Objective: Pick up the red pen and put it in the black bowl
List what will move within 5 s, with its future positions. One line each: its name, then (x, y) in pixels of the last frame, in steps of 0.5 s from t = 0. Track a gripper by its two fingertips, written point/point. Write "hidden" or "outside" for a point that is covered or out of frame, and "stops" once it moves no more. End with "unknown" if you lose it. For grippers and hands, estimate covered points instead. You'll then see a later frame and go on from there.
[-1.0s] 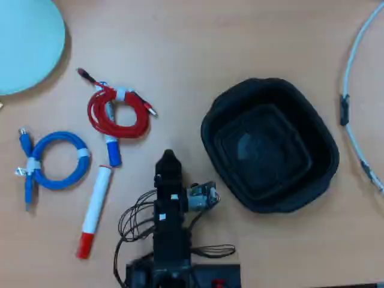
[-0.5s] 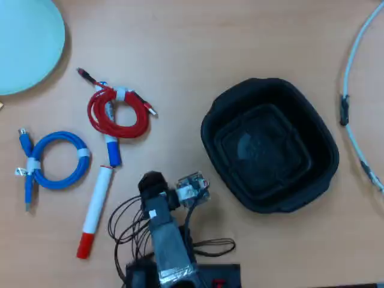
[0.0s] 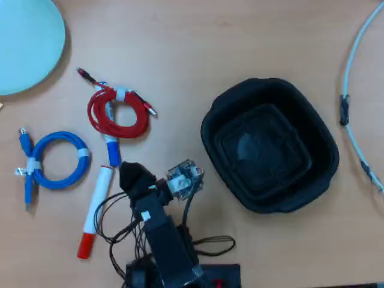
white marker pen with red cap: (94, 212) (94, 212) (94, 212) (94, 212) (94, 212) (94, 212) (94, 212) (86, 211) (88, 212) (100, 191) (118, 154)
black robot gripper: (123, 164)/(127, 170) (94, 199)/(100, 204) (79, 190)/(94, 202) (76, 197)/(95, 208) (74, 203)/(96, 214) (75, 207)/(101, 218) (80, 209)/(105, 220) (81, 209)/(91, 214) (84, 208)/(93, 215) (97, 186)/(104, 195) (116, 148)/(120, 159)

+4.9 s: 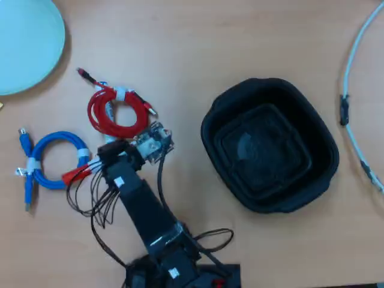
white marker pen with red cap: (111, 160) (145, 130) (196, 122) (238, 138) (251, 148) (258, 149) (272, 145) (277, 140) stops
black robot gripper: (108, 154)/(113, 164) (146, 124)/(148, 136) (200, 117)/(197, 129) (242, 133)/(235, 143) (256, 144)/(248, 152) (263, 145)/(254, 153) (275, 134)/(253, 152) (257, 123)/(240, 145) (212, 129)/(206, 144) (174, 142)/(173, 149) (172, 158)/(172, 163)

